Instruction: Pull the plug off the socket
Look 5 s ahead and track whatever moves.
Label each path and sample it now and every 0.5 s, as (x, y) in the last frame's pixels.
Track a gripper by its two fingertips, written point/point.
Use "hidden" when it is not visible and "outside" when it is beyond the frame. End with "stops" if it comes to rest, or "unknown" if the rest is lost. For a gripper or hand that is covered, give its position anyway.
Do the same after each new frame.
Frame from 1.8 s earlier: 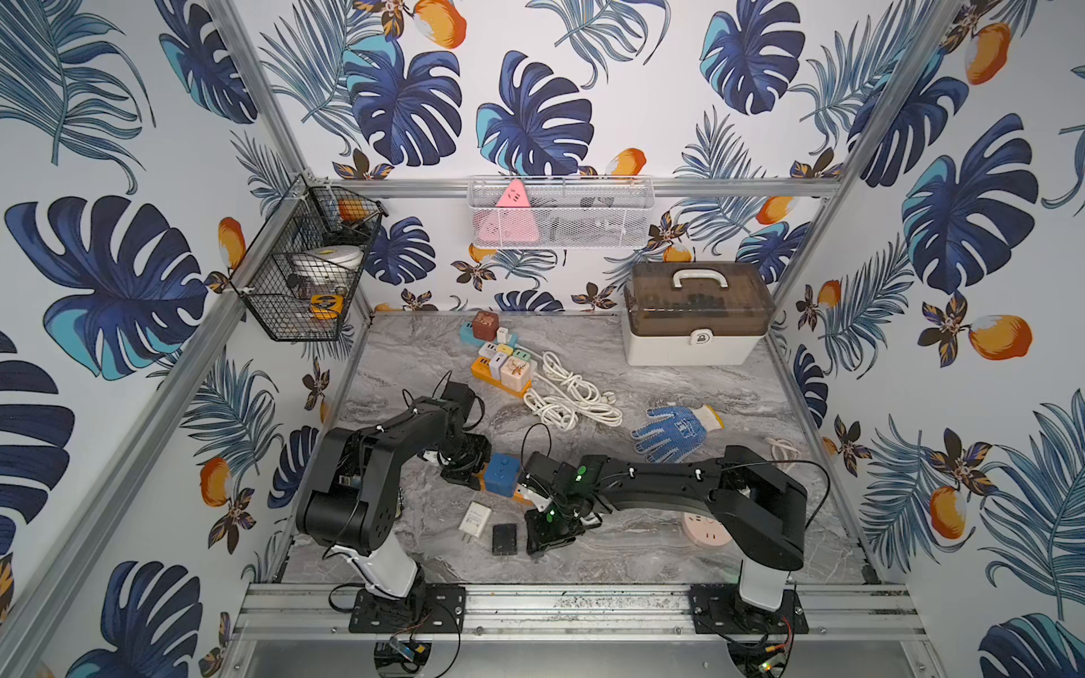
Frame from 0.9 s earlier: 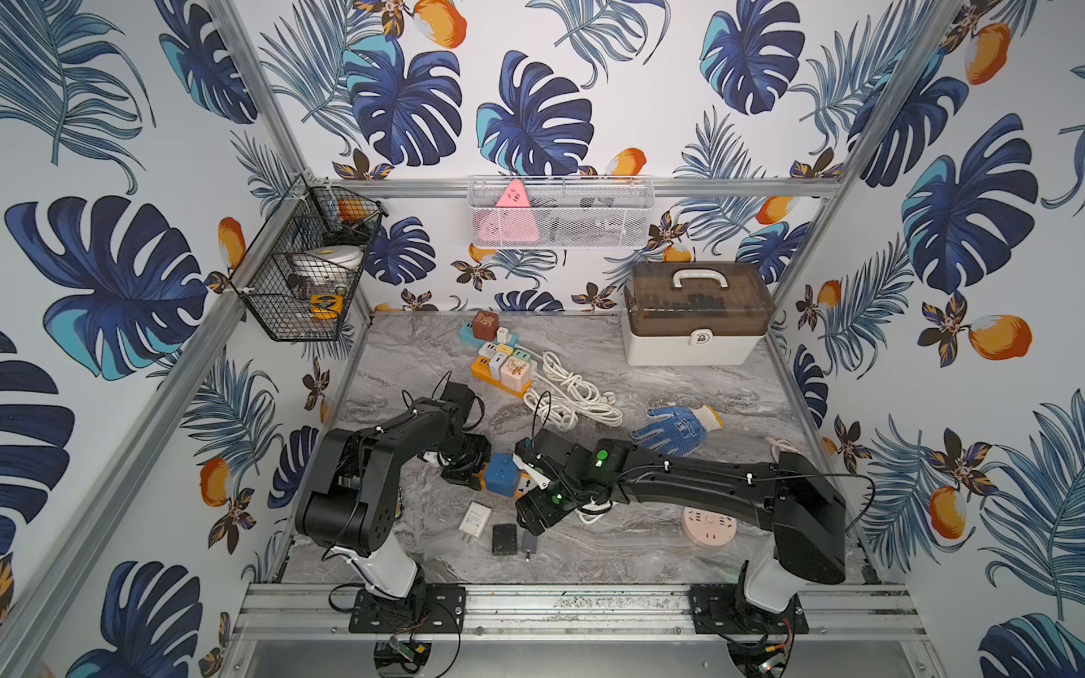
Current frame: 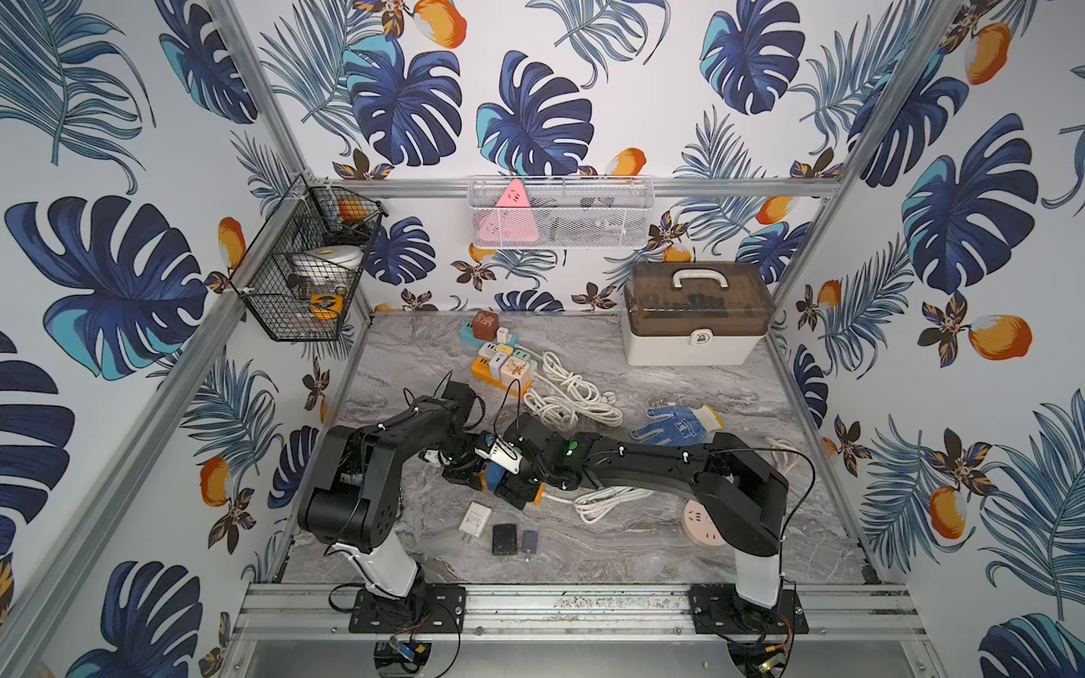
blue cube adapter: (502, 475) (506, 476) (513, 476) (518, 474) (516, 475) (546, 515) (570, 553) (566, 554) (565, 544) stops
robot's right gripper: (496, 494)/(512, 459) (492, 489)/(502, 464) (497, 489)/(507, 464) (502, 484)/(513, 462) (500, 492)/(510, 463) (523, 505)/(536, 479) (563, 562)/(589, 553) (546, 549)/(575, 546) (542, 542)/(582, 540) (604, 498)/(647, 517) (613, 497)/(644, 524)

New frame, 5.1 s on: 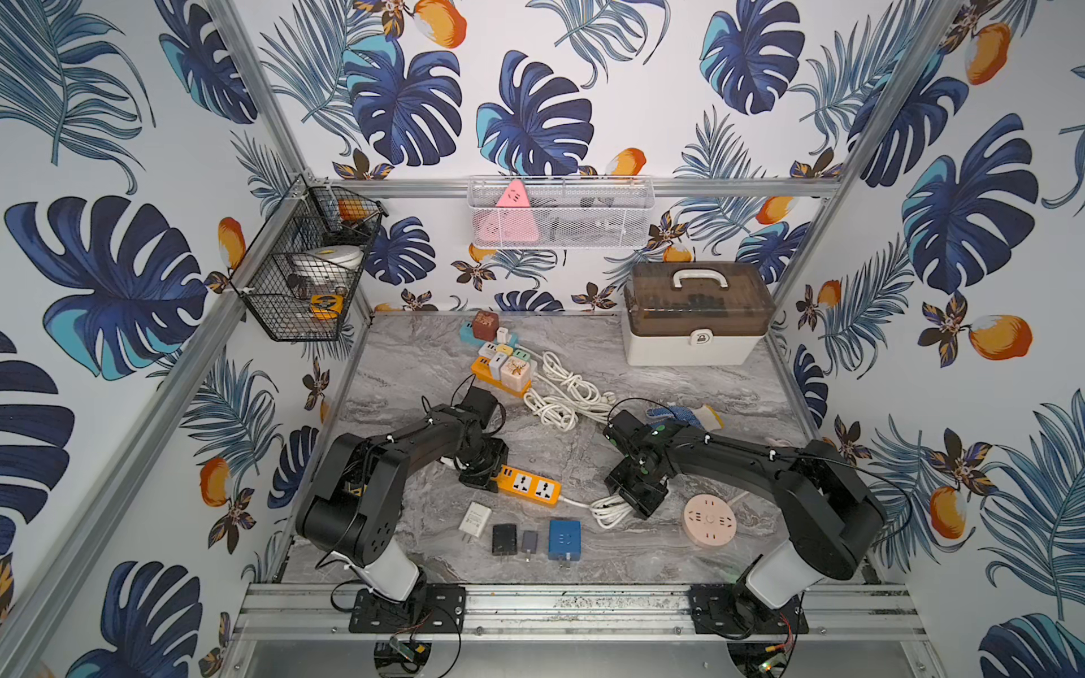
orange power strip: (527, 486) (556, 483) (609, 484) (641, 485) stops
robot's left gripper: (497, 489)/(505, 467) (498, 477)/(511, 445) (494, 471)/(509, 440) (489, 474)/(506, 443) (480, 441)/(503, 414) (455, 403)/(481, 381) (454, 417)/(483, 398) (455, 441)/(486, 422) (452, 450)/(484, 430) (450, 459)/(482, 439) (451, 460)/(483, 440)
robot's right gripper: (613, 495)/(635, 515) (657, 473)/(664, 476) (719, 449)/(726, 450) (722, 439)/(731, 441) (704, 424)/(734, 430) (582, 407)/(610, 399) (518, 396)/(541, 383) (506, 391)/(528, 377) (502, 390)/(528, 372) (496, 391)/(522, 371) (493, 383)/(516, 366)

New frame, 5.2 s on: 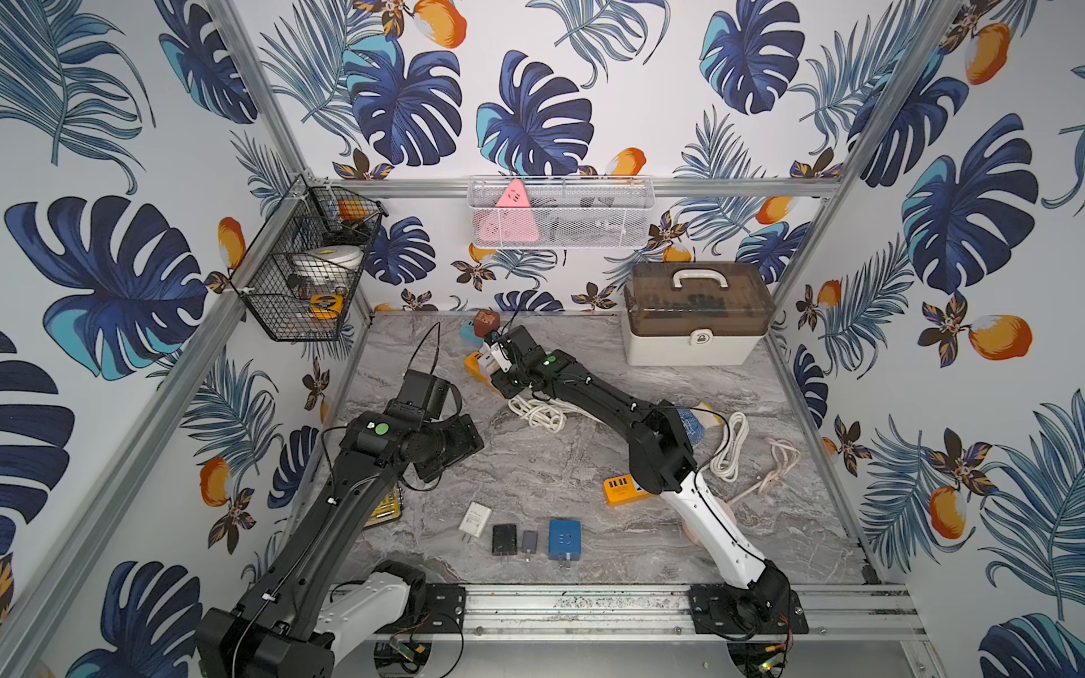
orange power strip: (493, 376) (491, 416) (485, 465) (476, 486) (479, 493) (480, 496) (481, 498) (481, 497) (483, 494) stops
pink cube adapter: (504, 371) (499, 409) (496, 457) (492, 481) (490, 485) (490, 486) (488, 480) (492, 462) (502, 451) hidden (632, 535)
white square plug: (488, 361) (484, 400) (480, 448) (474, 473) (471, 478) (471, 480) (471, 482) (470, 482) (471, 480) stops
robot's left gripper: (451, 460)/(483, 440) (442, 461)/(473, 436) (435, 467)/(461, 431) (443, 488)/(457, 451) (449, 501)/(460, 468) (453, 499)/(458, 482) (457, 508)/(463, 487) (453, 506)/(459, 485) (454, 506)/(461, 485) (460, 499)/(467, 478) (461, 499)/(468, 477)
robot's right gripper: (495, 382)/(511, 370) (494, 418)/(508, 401) (503, 471)/(512, 448) (496, 499)/(503, 472) (495, 500)/(501, 473) (493, 501)/(500, 474) (497, 498)/(505, 473) (486, 492)/(495, 469) (543, 460)/(562, 442) (624, 509)/(652, 506) (618, 534)/(646, 535)

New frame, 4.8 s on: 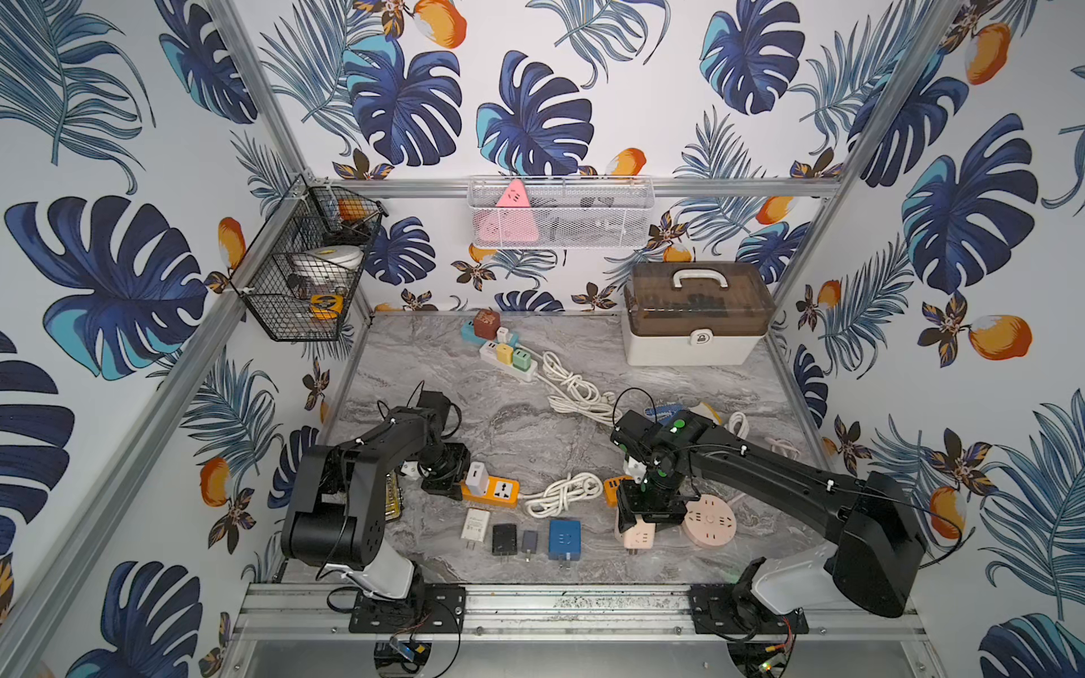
pink cube adapter: (639, 534) (622, 537) (600, 541) (590, 539) stops
robot's right gripper: (622, 530)/(650, 530) (606, 536)/(634, 536) (583, 541)/(611, 541) (574, 540)/(601, 540) (570, 534)/(607, 534) (576, 486)/(612, 477) (498, 491)/(518, 451) (479, 513)/(492, 470) (471, 501)/(483, 468) (471, 493)/(479, 471) (473, 487)/(481, 464)

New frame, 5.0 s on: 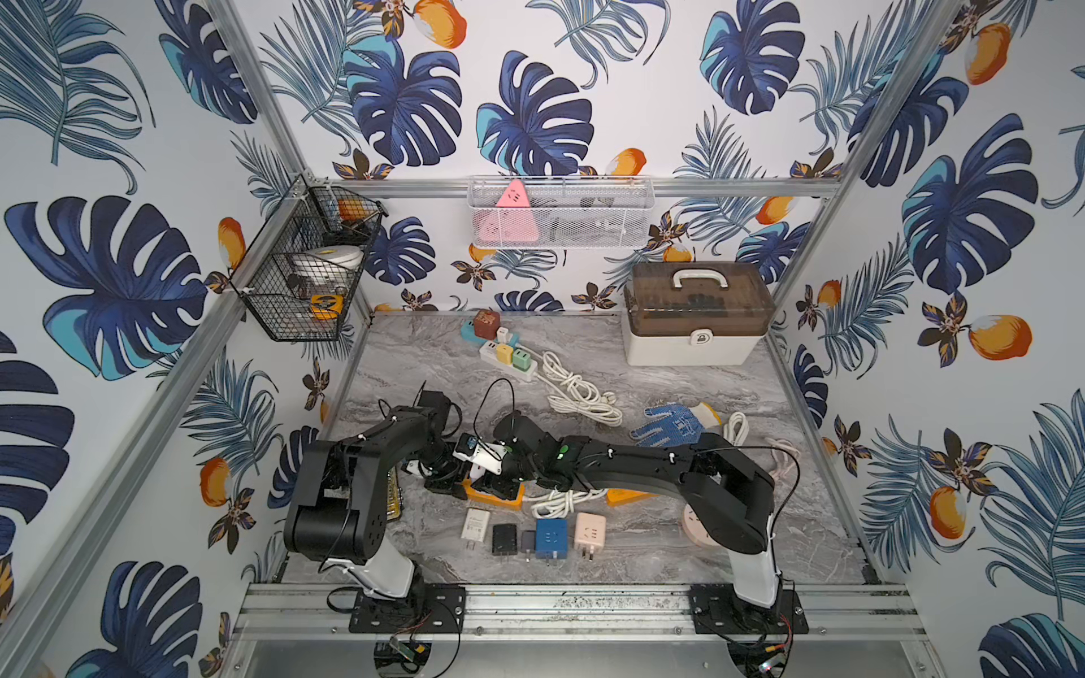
white square plug: (478, 471) (487, 453) hidden (653, 524) (642, 537) (633, 538) (625, 537) (617, 535) stops
robot's left gripper: (466, 497)/(473, 476) (467, 496)/(474, 475) (466, 487)/(474, 466) (466, 485)/(474, 463) (463, 485)/(472, 463) (461, 487)/(469, 465) (460, 488)/(469, 466) (459, 488)/(468, 466) (454, 485)/(463, 464) (451, 487)/(463, 461) (451, 477)/(466, 446)
robot's right gripper: (473, 486)/(480, 464) (477, 469)/(486, 446) (567, 463)/(586, 449) (636, 515)/(660, 514) (626, 541)/(650, 544) (616, 543)/(640, 547) (605, 541)/(629, 545) (598, 540)/(631, 544) (602, 507)/(637, 508) (574, 425)/(601, 420) (548, 401)/(565, 394)

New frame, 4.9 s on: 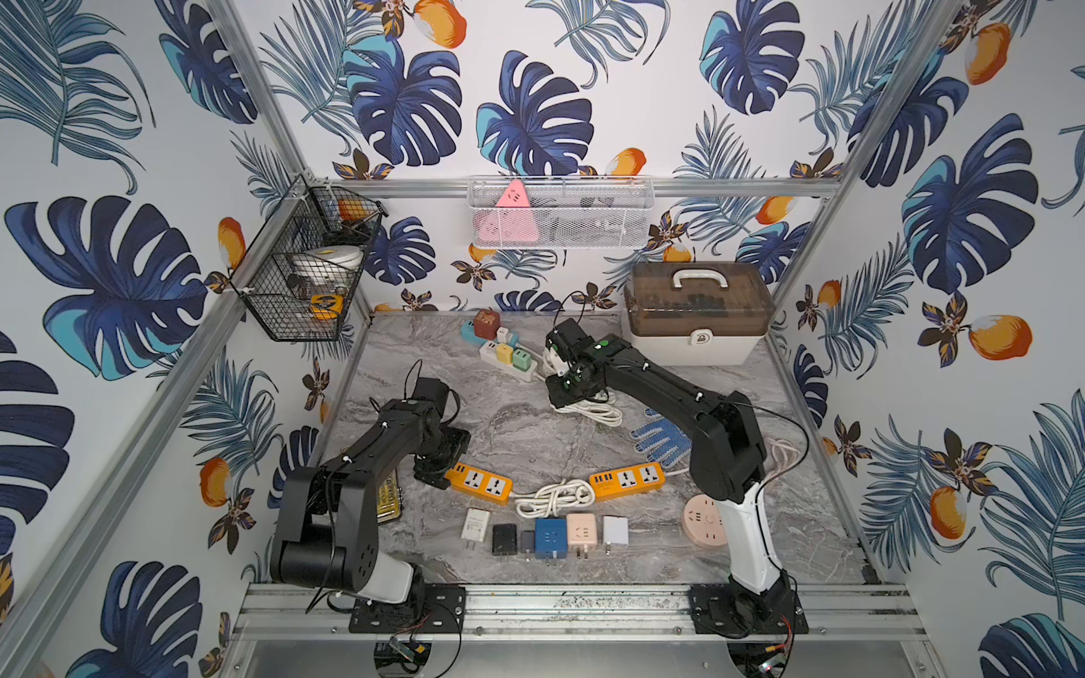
white power strip with pastel plugs: (510, 359) (510, 359) (509, 361) (513, 386) (517, 396) (515, 395) (512, 398) (497, 431) (473, 453) (464, 457) (463, 460)
robot's left gripper: (449, 482)/(465, 450) (455, 447)/(475, 416) (455, 446)/(475, 418) (455, 448)/(475, 420) (455, 450)/(474, 422) (455, 450)/(475, 422) (454, 453)/(474, 425) (447, 448)/(469, 417) (433, 453)/(452, 420) (427, 461)/(445, 428) (435, 468)/(447, 446)
robot's right gripper: (550, 401)/(568, 395) (550, 398)/(567, 392) (547, 400)/(553, 397) (546, 431)/(550, 427) (544, 438)/(558, 422) (522, 416)/(540, 402) (518, 409)/(526, 403) (500, 443)/(507, 434) (486, 475)/(491, 464) (474, 472)/(480, 461) (473, 474)/(479, 463)

